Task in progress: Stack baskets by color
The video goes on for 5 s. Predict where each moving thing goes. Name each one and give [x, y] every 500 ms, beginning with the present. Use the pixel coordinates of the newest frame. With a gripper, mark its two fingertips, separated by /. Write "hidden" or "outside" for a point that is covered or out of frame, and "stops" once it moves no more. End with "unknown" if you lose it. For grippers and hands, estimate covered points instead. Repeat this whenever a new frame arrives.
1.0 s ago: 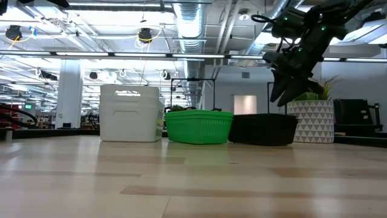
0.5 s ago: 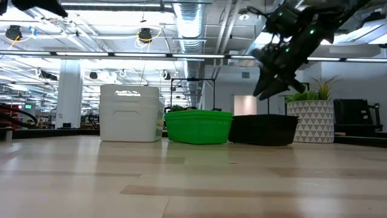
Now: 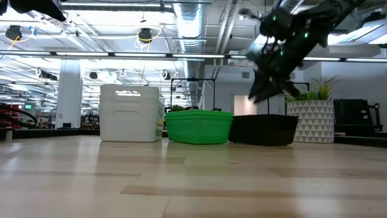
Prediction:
robot's left gripper: [65, 20]/[67, 3] [45, 23]/[42, 2] outside outside outside outside outside outside stops
robot's right gripper: [248, 101]/[254, 105] [247, 36]/[250, 44] outside [298, 14]/[293, 25] [304, 44]/[298, 52] [306, 75]/[301, 82] stops

